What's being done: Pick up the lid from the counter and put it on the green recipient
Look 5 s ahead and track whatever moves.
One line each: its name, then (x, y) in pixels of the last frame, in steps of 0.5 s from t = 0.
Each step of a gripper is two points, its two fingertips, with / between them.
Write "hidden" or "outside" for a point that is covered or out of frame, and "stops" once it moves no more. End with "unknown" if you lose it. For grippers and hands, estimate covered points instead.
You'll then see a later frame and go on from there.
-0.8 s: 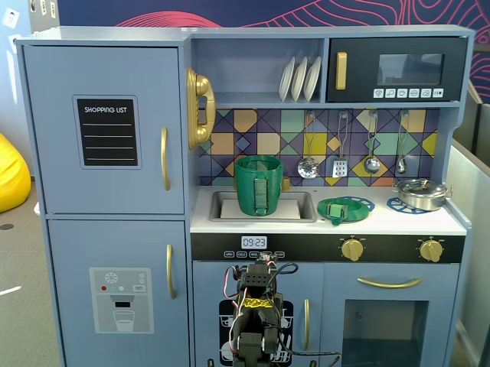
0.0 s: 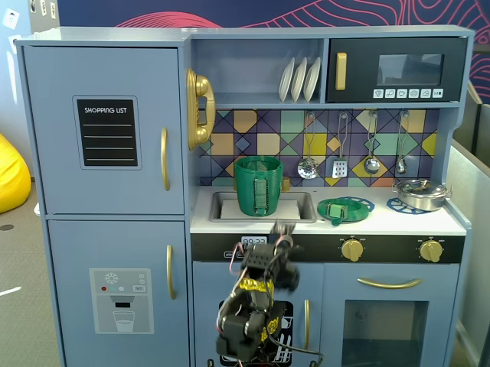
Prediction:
green round lid: (343, 210) (343, 210) (343, 210) (343, 210) (341, 188) (303, 158) (269, 153) (259, 159) stops
black robot gripper: (282, 263)/(292, 265) (300, 243)/(313, 246) (318, 224)/(334, 226) (330, 211)/(345, 214) (328, 190)/(341, 192) (293, 162)/(305, 163) (263, 157)/(276, 157) (256, 162)/(270, 162) (253, 165)/(270, 165) (251, 169)/(269, 168) (249, 173)/(267, 171)

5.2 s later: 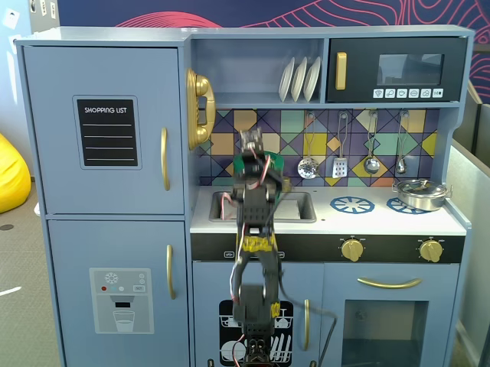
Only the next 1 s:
black robot gripper: (248, 174)/(266, 173) (259, 262)/(268, 261) (259, 287)/(265, 287)

